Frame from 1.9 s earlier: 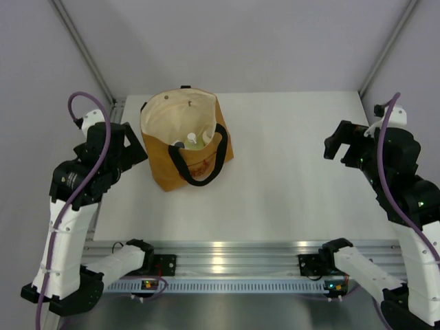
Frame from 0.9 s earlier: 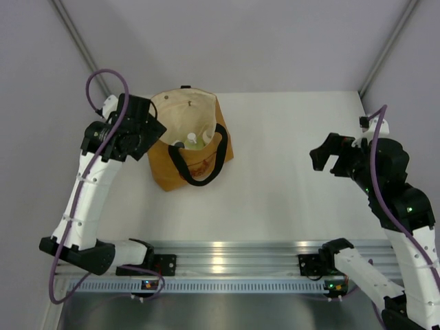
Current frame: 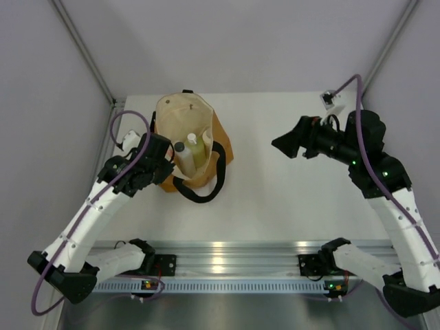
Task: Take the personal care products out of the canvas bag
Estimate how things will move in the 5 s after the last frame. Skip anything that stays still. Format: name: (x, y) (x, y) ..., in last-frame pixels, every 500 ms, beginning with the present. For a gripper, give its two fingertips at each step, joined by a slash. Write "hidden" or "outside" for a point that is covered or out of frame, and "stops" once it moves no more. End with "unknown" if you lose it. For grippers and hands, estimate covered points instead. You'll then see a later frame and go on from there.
robot's left gripper: (170, 169)/(170, 169) (173, 181)/(173, 180) (171, 182)/(171, 182) (164, 183)/(164, 182) (155, 187)/(155, 187) (156, 188)/(156, 188) (156, 188)/(156, 188) (157, 188)/(157, 188) (156, 184)/(156, 184) stops
robot's right gripper: (273, 141)/(290, 138) (190, 146)/(205, 138) (174, 147)/(190, 141) (174, 149)/(188, 141) (165, 156)/(178, 148) (157, 158)/(169, 149) (160, 155)/(166, 150) (160, 154)/(166, 149) (162, 151)/(168, 146) (160, 139)/(166, 134) (163, 133)/(169, 128)

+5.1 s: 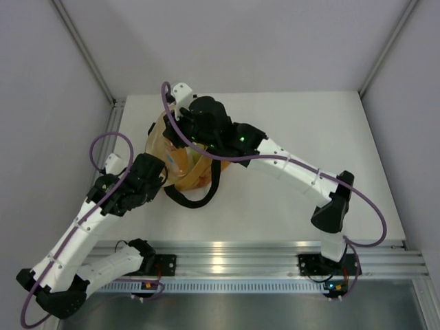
orange bottle with pink cap: (177, 155) (191, 140) (228, 128) (285, 122) (279, 147) (275, 150) stops
robot's left gripper: (156, 183)/(157, 183) (156, 183)/(157, 183) (157, 182)/(157, 182) (157, 181)/(157, 181) (158, 181)/(158, 181) (159, 181)/(159, 181) (162, 178)/(162, 178) (168, 181)/(169, 181) (165, 187)/(165, 187) stops
robot's right gripper: (164, 133)/(170, 127) (178, 112)/(185, 106) (213, 84)/(222, 80) (288, 91)/(296, 90) (280, 125)/(288, 124) (275, 129)/(282, 128) (264, 122)/(289, 116) (192, 129)/(216, 115) (170, 155)/(189, 141) (172, 152)/(188, 139) (173, 157)/(184, 146)

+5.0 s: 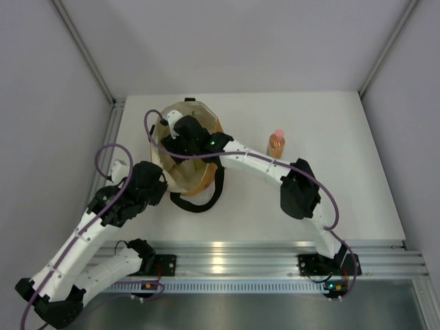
white bottle with dark cap: (184, 159) (184, 160) (186, 161) (183, 151) (199, 130) (231, 109) (314, 111) (308, 145) (304, 156) stops
robot's right gripper: (173, 156)/(184, 146) (176, 157)/(184, 150) (177, 158)/(186, 150) (175, 147)/(184, 140) (179, 125)/(189, 117) (220, 94)/(233, 87) (313, 90)/(327, 89) (310, 130)/(322, 129) (303, 144)/(314, 144) (302, 146)/(313, 145) (297, 135)/(319, 135)

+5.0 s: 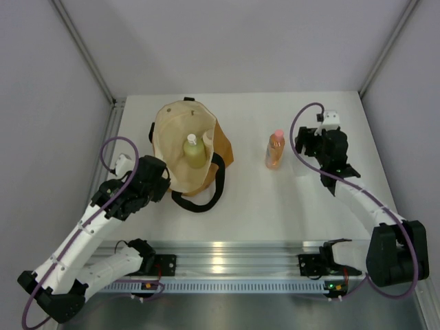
pale green bottle with white cap: (195, 151) (195, 151) (195, 151) (195, 151) (195, 151) (195, 151) (195, 151) (195, 152) (191, 155) (186, 151) (182, 138)
robot's right gripper: (297, 138)/(318, 137) (274, 107)/(302, 103) (179, 137)/(202, 121) (173, 144)/(192, 133) (180, 140)/(196, 132) (185, 138)/(197, 133) (186, 142)/(196, 138) (190, 142)/(196, 139) (186, 144)/(192, 141) (180, 139)/(186, 136) (179, 125)/(185, 121)

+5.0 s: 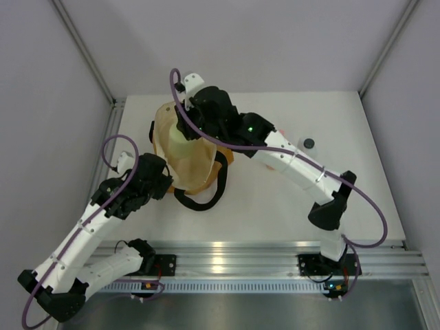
pale green bottle with white cap: (182, 138) (208, 126) (283, 130) (343, 154) (332, 172) (326, 173) stops
robot's left gripper: (171, 181)/(171, 180) (171, 181)/(171, 180) (171, 180)/(171, 180) (170, 180)/(170, 180) (170, 181)/(170, 180) (170, 181)/(171, 181) (171, 181)/(171, 181) (173, 180)/(173, 180) (175, 179)/(175, 179) (175, 177)/(175, 177) (177, 174)/(177, 174)
robot's right gripper: (179, 125)/(185, 121) (208, 108)/(216, 103) (297, 99)/(306, 98) (354, 137)/(363, 139) (342, 156)/(350, 158) (334, 159)/(341, 161) (327, 153)/(347, 159) (306, 122)/(328, 124) (192, 140)/(208, 132) (180, 142)/(191, 135) (200, 133)/(210, 127)

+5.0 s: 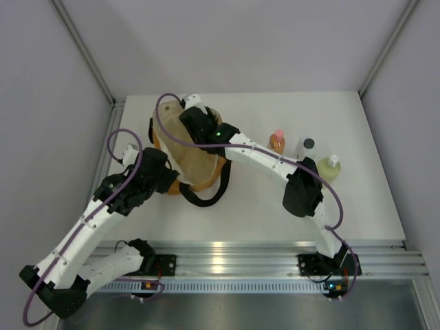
robot's right gripper: (200, 133)/(210, 127) (205, 138)/(217, 130) (207, 137)/(220, 132) (205, 138)/(217, 132) (204, 125)/(205, 124) (201, 135)/(206, 132) (194, 149)/(210, 140) (191, 139)/(207, 130) (194, 142)/(204, 136) (195, 142)/(203, 138) (194, 144)/(201, 139)

